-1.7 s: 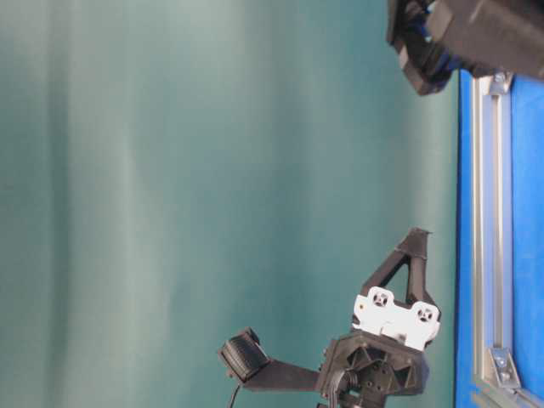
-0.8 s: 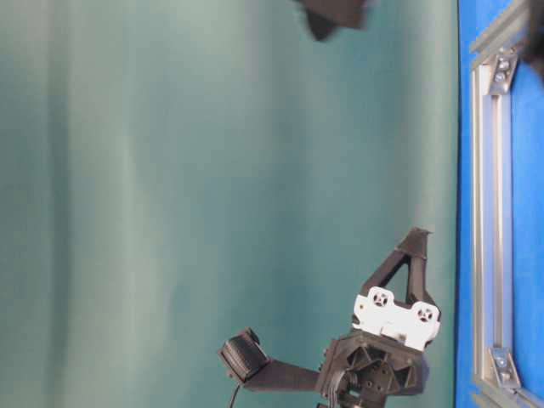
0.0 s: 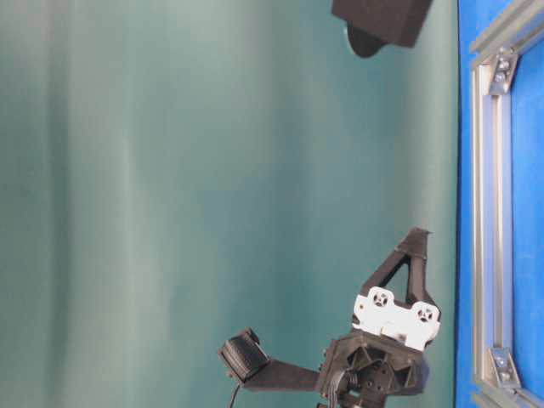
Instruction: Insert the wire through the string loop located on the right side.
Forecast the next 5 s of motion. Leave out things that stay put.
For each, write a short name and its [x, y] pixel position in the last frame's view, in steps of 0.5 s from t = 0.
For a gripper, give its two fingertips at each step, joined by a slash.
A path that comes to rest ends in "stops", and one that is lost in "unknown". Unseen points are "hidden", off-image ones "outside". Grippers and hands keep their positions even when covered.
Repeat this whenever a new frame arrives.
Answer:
left gripper: [422, 229]/[422, 229] [422, 229]/[422, 229] [421, 229]/[421, 229] [421, 229]/[421, 229] [413, 228]/[413, 228] [406, 230]/[406, 230] [403, 236]/[403, 236] stops

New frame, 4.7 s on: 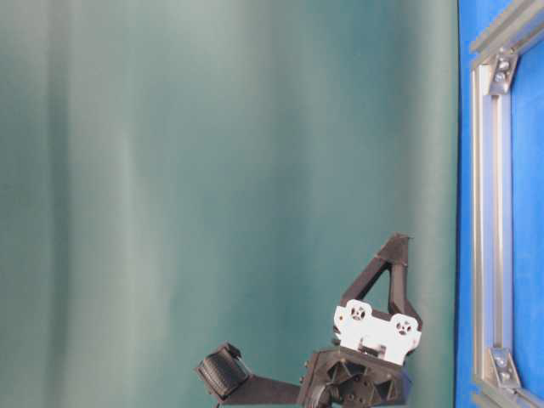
left gripper: [402, 235]/[402, 235] [403, 235]/[403, 235] [403, 234]/[403, 234] [404, 233]/[404, 233] [405, 231]/[405, 231] [411, 225]/[411, 225] [532, 246]/[532, 246] outside outside [534, 19]/[534, 19] outside

